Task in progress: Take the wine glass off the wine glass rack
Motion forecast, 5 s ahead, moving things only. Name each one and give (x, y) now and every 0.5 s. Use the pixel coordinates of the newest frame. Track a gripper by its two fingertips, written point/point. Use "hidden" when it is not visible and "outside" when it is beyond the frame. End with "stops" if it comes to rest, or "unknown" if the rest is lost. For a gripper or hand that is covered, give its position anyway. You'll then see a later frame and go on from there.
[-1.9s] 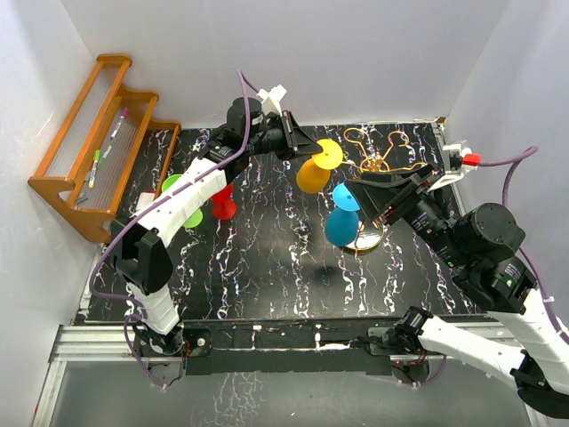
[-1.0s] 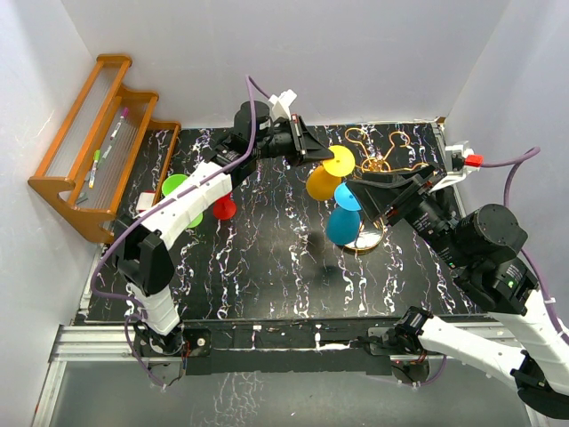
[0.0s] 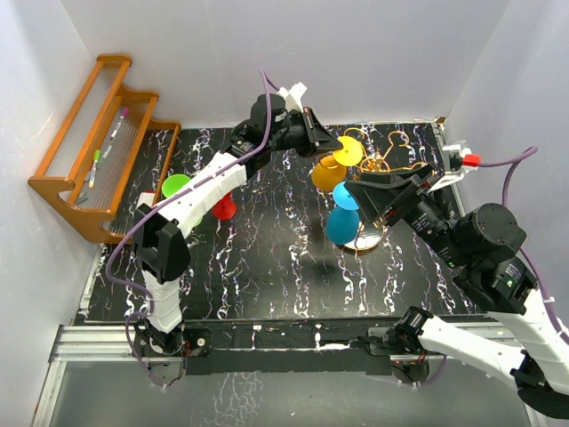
yellow plastic wine glass: (333, 167) (299, 154) (253, 141) (229, 185) (230, 199) (235, 201) (260, 189) (254, 199) (248, 202) (253, 199) (255, 201)
robot's left gripper: (339, 145)/(340, 145) (314, 133)/(315, 132) (257, 125)/(258, 125) (225, 196)/(225, 197) (230, 209)/(231, 210) (235, 208)/(236, 209) (216, 198)/(227, 199) (212, 235)/(220, 224) (218, 244)/(224, 232) (217, 247)/(223, 235) (229, 244)/(232, 236)
robot's right gripper: (345, 180)/(359, 173) (343, 180)/(357, 173) (299, 193)/(312, 182) (273, 222)/(276, 205) (259, 225)/(259, 212) (246, 227)/(247, 217) (249, 219)/(249, 217) (253, 248)/(253, 246) (242, 239)/(242, 237) (246, 241)/(247, 239) (239, 243)/(240, 241)

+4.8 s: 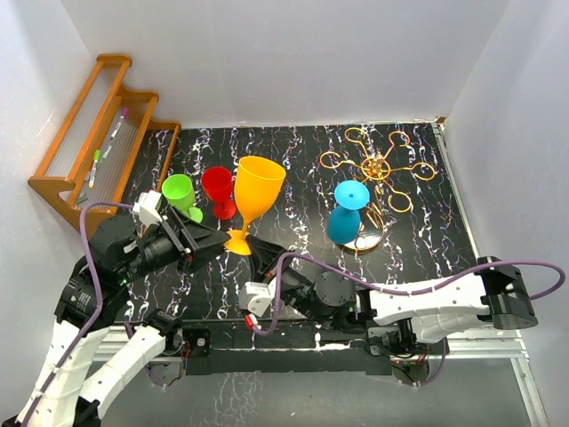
yellow plastic wine glass: (255, 197) (256, 207) (229, 210) (215, 206) (230, 202) (234, 203) (237, 204) (233, 211) (230, 223) (226, 236) (216, 236)
robot's left gripper: (224, 247)/(230, 235) (234, 240)/(234, 238) (199, 237)/(199, 236) (195, 232)/(195, 232) (221, 220)/(221, 219) (225, 217)/(224, 216) (227, 218)/(226, 217) (227, 218)/(227, 217) (230, 218)/(229, 218) (233, 219)/(233, 219) (166, 231)/(172, 225)
robot's right gripper: (244, 239)/(245, 238) (241, 241)/(242, 238) (257, 248)/(269, 228) (261, 187)/(266, 181) (247, 227)/(246, 220) (247, 226)/(248, 219) (245, 225)/(246, 218) (243, 222)/(242, 218) (243, 222)/(242, 219) (241, 222)/(241, 221) (239, 218)/(239, 218)

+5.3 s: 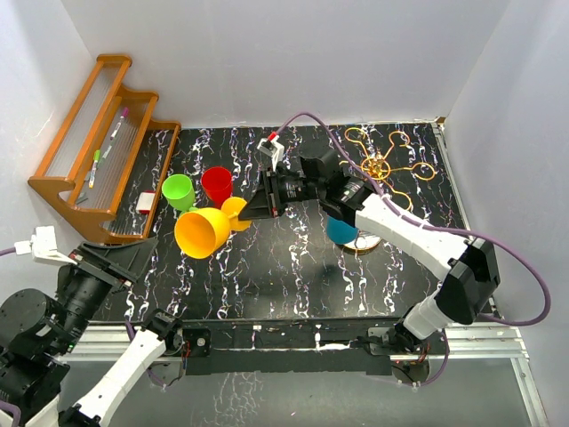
yellow plastic wine glass: (207, 229) (203, 221) (201, 226) (198, 232) (196, 237) (207, 227) (179, 227) (175, 227) stops
robot's left gripper: (147, 242)/(155, 237) (176, 239)/(187, 235) (186, 233)/(187, 232) (175, 242)/(176, 241) (174, 243)/(176, 243) (186, 228)/(187, 228) (156, 229)/(158, 229) (150, 233)/(159, 228) (136, 218)/(157, 205) (187, 194)/(200, 186) (286, 186)/(297, 184)
robot's right gripper: (238, 216)/(239, 216) (236, 213)/(237, 212) (240, 213)/(242, 213) (258, 219)/(267, 215) (268, 218)/(277, 214) (270, 205)/(277, 200) (277, 200)/(284, 195) (281, 197)/(289, 192) (280, 198)/(291, 190) (312, 133)/(328, 131) (403, 130)/(418, 136)

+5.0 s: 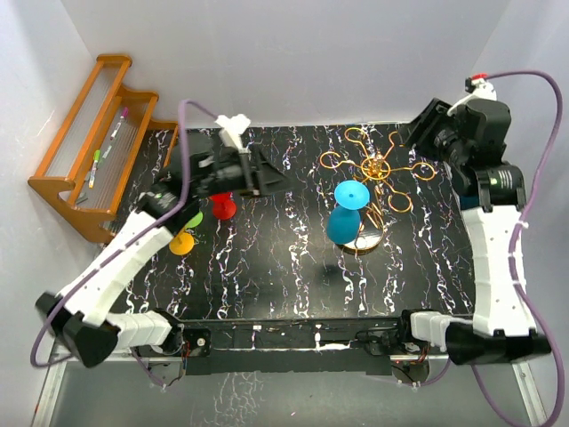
blue plastic wine glass: (345, 217) (345, 217) (345, 217) (345, 217) (344, 215) (342, 212) (339, 205) (344, 196) (337, 189) (316, 186) (285, 192)
robot's left gripper: (284, 185)/(295, 183) (314, 198)/(329, 198) (319, 190)/(334, 188) (327, 195)/(341, 192) (339, 194)/(343, 192) (339, 191)/(341, 191) (343, 187)/(344, 187) (349, 179)/(350, 179) (345, 174)/(346, 174) (330, 167)/(331, 167) (275, 184)/(277, 184)
robot's right gripper: (402, 129)/(417, 136) (430, 155)/(442, 161) (417, 157)/(428, 162) (422, 157)/(433, 162) (424, 157)/(435, 162) (424, 157)/(436, 163) (423, 158)/(435, 164) (425, 157)/(437, 163) (422, 158)/(434, 163) (400, 156)/(411, 159) (347, 169)/(351, 166)

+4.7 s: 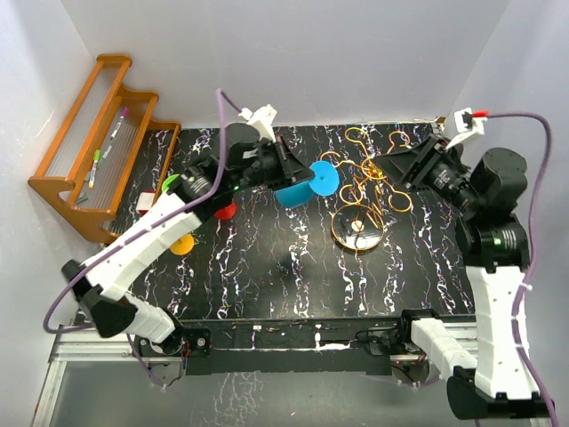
blue plastic wine glass: (302, 188) (269, 196) (242, 204) (245, 194) (251, 187) (257, 188) (264, 194) (267, 199) (263, 207) (231, 226) (211, 238)
robot's left gripper: (312, 174)/(313, 173) (249, 193)/(250, 193) (244, 203)/(245, 203) (238, 207)/(240, 207) (193, 226)/(202, 222) (203, 245)/(217, 235) (228, 256)/(237, 242) (227, 249)/(230, 233) (245, 241)/(246, 240) (194, 250)/(194, 249) (183, 255)/(183, 254)
robot's right gripper: (375, 157)/(384, 158) (311, 200)/(310, 194) (264, 220)/(264, 213) (249, 225)/(249, 224) (248, 219)/(249, 218) (251, 253)/(252, 251) (251, 240)/(252, 238) (249, 245)/(250, 243) (251, 245)/(253, 241) (275, 247)/(286, 233) (269, 245)/(280, 233)

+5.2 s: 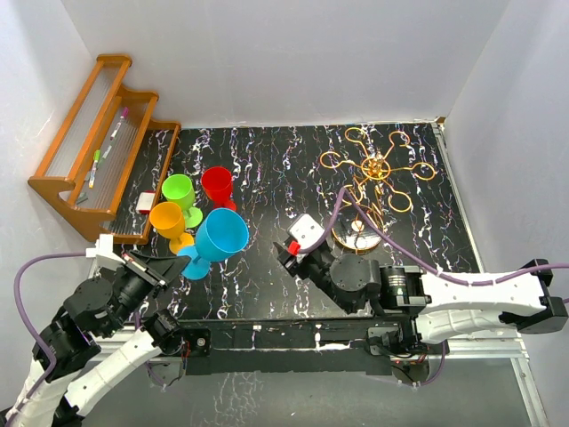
blue plastic wine glass: (217, 240) (218, 242) (220, 244) (217, 250) (213, 257) (247, 242) (246, 256) (227, 259) (216, 236) (211, 229) (205, 226)
robot's left gripper: (188, 256)/(188, 255) (191, 257)/(191, 256) (188, 255)/(189, 255) (182, 259)/(183, 259) (191, 255)/(191, 255) (225, 236)/(225, 236) (233, 233)/(234, 233) (176, 235)/(184, 227) (180, 226)/(191, 225) (193, 229)/(195, 229) (182, 224)/(183, 224)
robot's right gripper: (274, 241)/(286, 229) (282, 191)/(297, 181) (276, 205)/(287, 198) (267, 210)/(276, 204) (247, 236)/(248, 231) (242, 236)/(242, 231) (244, 237)/(243, 236) (243, 236)/(243, 235) (239, 223)/(240, 223) (238, 219)/(239, 219) (237, 213)/(239, 212)

